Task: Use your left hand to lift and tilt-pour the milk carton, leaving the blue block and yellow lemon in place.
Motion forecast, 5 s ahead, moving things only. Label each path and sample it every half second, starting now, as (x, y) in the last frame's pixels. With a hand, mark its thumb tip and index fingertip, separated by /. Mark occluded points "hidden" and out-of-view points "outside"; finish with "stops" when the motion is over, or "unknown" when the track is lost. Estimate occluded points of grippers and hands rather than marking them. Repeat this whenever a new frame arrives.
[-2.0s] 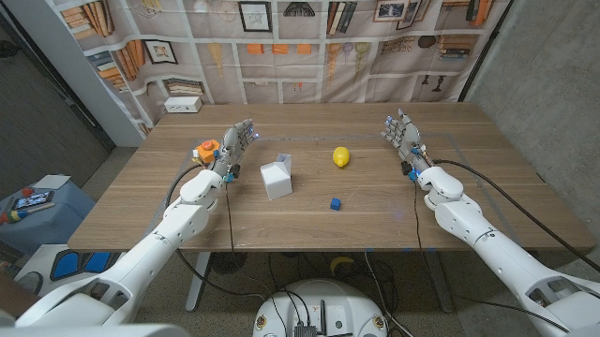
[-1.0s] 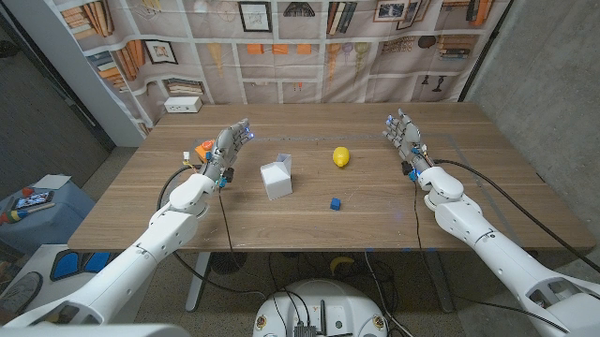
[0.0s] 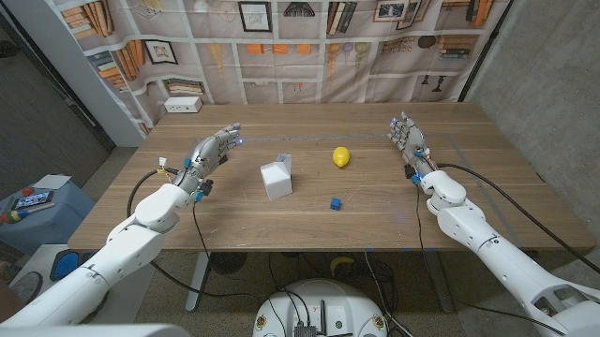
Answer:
left hand: (239, 124)/(237, 130) (235, 130)/(232, 134) (235, 143)/(232, 137) (238, 160)/(233, 138) (243, 168)/(236, 143) (250, 178)/(244, 153) (256, 186)/(250, 160) (260, 190)/(253, 162) (264, 191)/(259, 163) (269, 191)/(264, 163) (273, 190)/(269, 162)

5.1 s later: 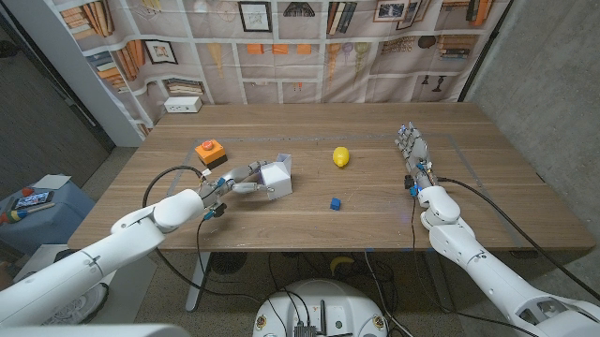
white milk carton: (277, 178) (276, 177) (275, 177) (274, 176) (272, 167) (272, 159) (273, 155) (273, 154) (274, 154) (270, 154) (266, 150)
left hand: (274, 190)/(270, 162) (274, 189)/(270, 162) (274, 189)/(269, 162) (274, 188)/(269, 162) (271, 180)/(266, 154) (271, 171)/(266, 145) (270, 167)/(267, 141) (269, 165)/(267, 140) (268, 164)/(268, 139) (263, 162)/(267, 138) (259, 158)/(266, 135)

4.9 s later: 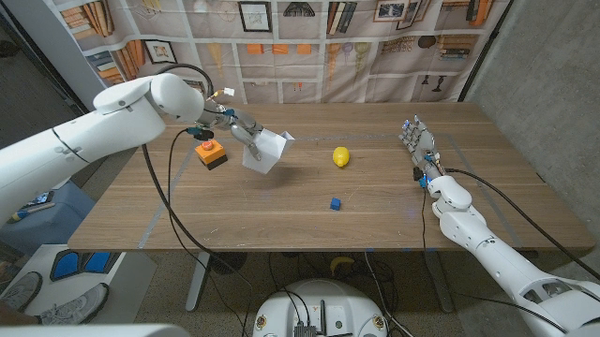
white milk carton: (267, 151) (262, 148) (262, 145) (262, 143) (262, 142) (261, 139) (260, 139) (259, 140) stops
left hand: (260, 159)/(266, 136) (255, 155)/(264, 133) (254, 153)/(265, 131) (254, 150)/(266, 130) (253, 148)/(267, 129) (252, 146)/(267, 128) (251, 145)/(265, 127) (250, 147)/(264, 129) (250, 149)/(264, 131) (249, 151)/(263, 132) (251, 153)/(263, 133)

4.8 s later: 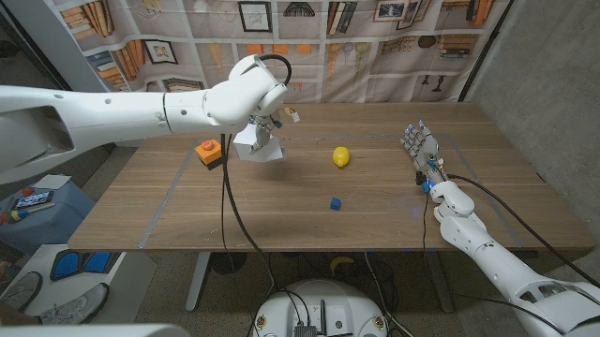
white milk carton: (257, 145) (261, 144) (266, 146) (272, 147) (278, 145) (280, 143) (282, 142) (284, 147) (289, 150) (292, 155) (293, 160)
left hand: (249, 153)/(262, 133) (254, 154)/(264, 132) (261, 156)/(268, 133) (269, 157)/(272, 133) (278, 157)/(275, 132) (283, 156)/(274, 130) (286, 155)/(274, 129) (289, 160)/(276, 134) (293, 164)/(279, 138) (297, 168)/(282, 142) (299, 173)/(284, 147)

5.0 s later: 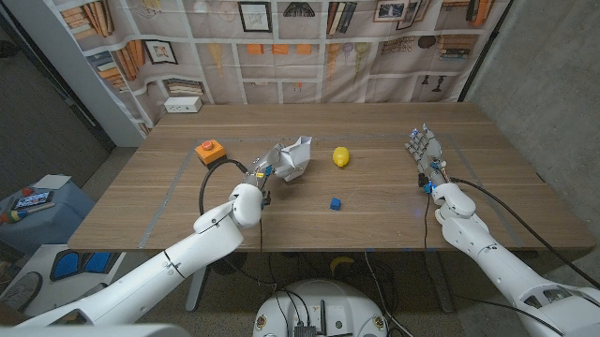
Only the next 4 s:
left hand: (299, 173)/(284, 147) (297, 176)/(283, 151) (297, 177)/(281, 154) (300, 176)/(280, 154) (303, 173)/(279, 151) (306, 165)/(281, 145) (302, 154)/(276, 136) (292, 143)/(268, 128) (276, 135)/(259, 124)

